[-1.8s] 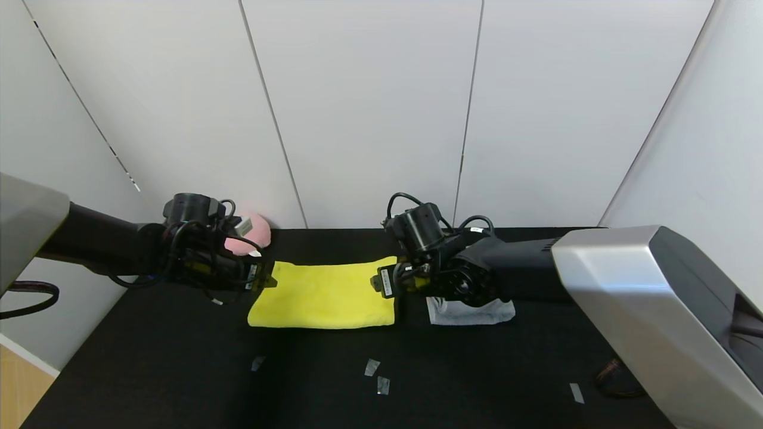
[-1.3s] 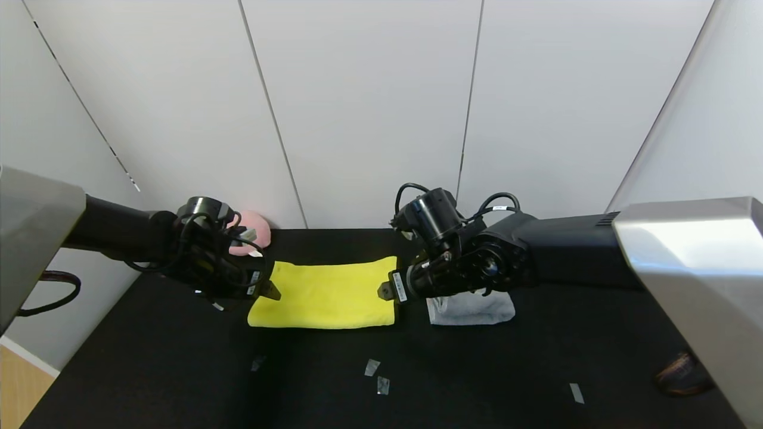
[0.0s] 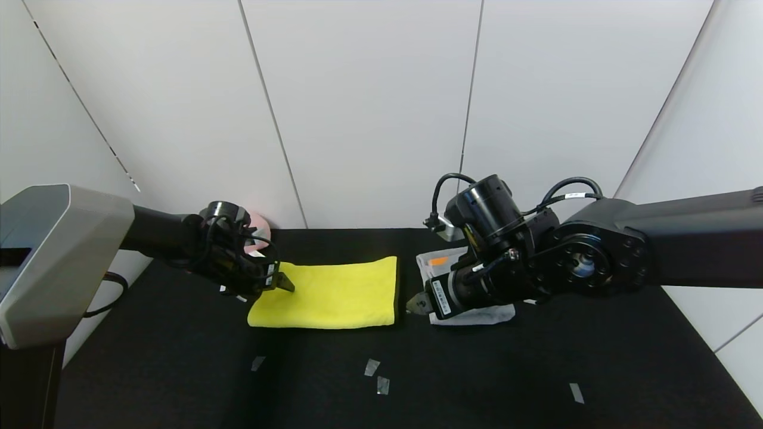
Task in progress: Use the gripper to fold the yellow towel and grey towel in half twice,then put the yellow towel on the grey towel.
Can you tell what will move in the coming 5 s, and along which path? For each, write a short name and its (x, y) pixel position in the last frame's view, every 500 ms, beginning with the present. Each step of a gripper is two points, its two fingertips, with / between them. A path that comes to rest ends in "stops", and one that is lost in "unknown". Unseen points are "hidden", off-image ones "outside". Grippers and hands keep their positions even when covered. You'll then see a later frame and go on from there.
yellow towel: (327, 294) (326, 294) (323, 294) (300, 292) (285, 293) (289, 292) (305, 292) (316, 297) stops
robot's left gripper: (257, 293)/(290, 289) (273, 294)/(276, 294) (271, 292)/(274, 292) (245, 284)/(248, 284) (226, 277)/(229, 278) (254, 267)/(257, 268) (295, 262)/(299, 262) (311, 275)/(324, 276) (304, 264)/(337, 266) (282, 270)/(323, 267) (251, 291)/(294, 284)
robot's right gripper: (414, 305)/(463, 288) (418, 306)/(467, 289) (419, 306)/(469, 289) (424, 307)/(474, 290) (436, 306)/(486, 290) (446, 307)/(495, 290) (447, 308)/(497, 292) (452, 313)/(502, 297) (448, 312)/(497, 295) (424, 295)/(473, 280) (375, 268)/(425, 268)

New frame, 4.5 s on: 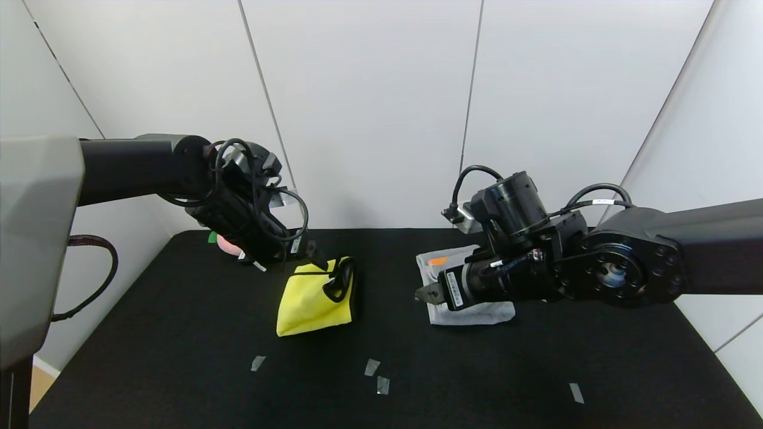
robot's left gripper: (280, 271)/(322, 267) (250, 292)/(293, 285) (246, 303)/(287, 288) (252, 313)/(293, 297) (254, 313)/(295, 298) (254, 310)/(295, 295) (254, 308)/(295, 293) (262, 307)/(302, 288) (273, 305)/(309, 285) (288, 305)/(301, 297) (293, 301)/(296, 300)
robot's right gripper: (422, 293)/(471, 278) (372, 268)/(422, 268) (339, 276)/(386, 276) (324, 289)/(369, 287) (318, 298)/(362, 294) (319, 308)/(361, 302) (330, 307)/(348, 304) (338, 307)/(342, 307) stops

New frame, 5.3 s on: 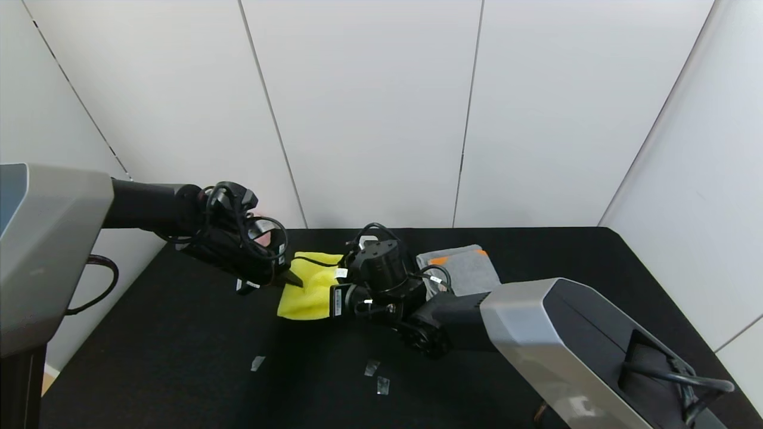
yellow towel: (318, 285) (343, 260) (368, 235) (401, 228) (432, 237) (454, 246) (461, 255) (464, 267) stops
robot's left gripper: (296, 287)/(299, 286) (309, 255)/(312, 254) (343, 236)/(346, 235) (374, 236)/(377, 235) (402, 253)/(405, 253) (423, 262)/(426, 261) (433, 267)/(436, 267) (435, 276)/(438, 276) (423, 277)/(445, 276) (406, 279)/(441, 277) (363, 267)/(410, 270)
robot's right gripper: (337, 289)/(341, 288) (351, 258)/(356, 258) (394, 233)/(398, 232) (435, 219)/(439, 218) (471, 220)/(475, 219) (497, 232)/(501, 231) (504, 245)/(508, 245) (503, 260)/(507, 259) (489, 269)/(515, 266) (491, 263)/(527, 259) (508, 269)/(550, 262)

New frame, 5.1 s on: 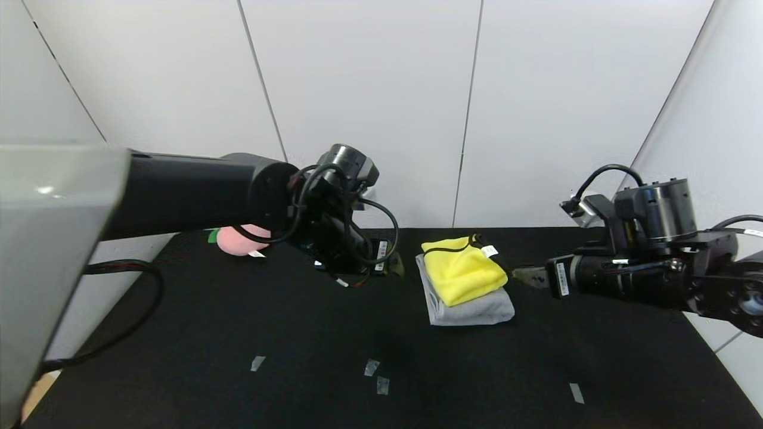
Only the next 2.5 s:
robot's left gripper: (348, 266)/(398, 271) (263, 274)/(327, 291) (97, 321)/(175, 365) outside outside outside
robot's right gripper: (521, 272)/(566, 263) (585, 286)/(642, 270) (696, 349)/outside outside outside outside

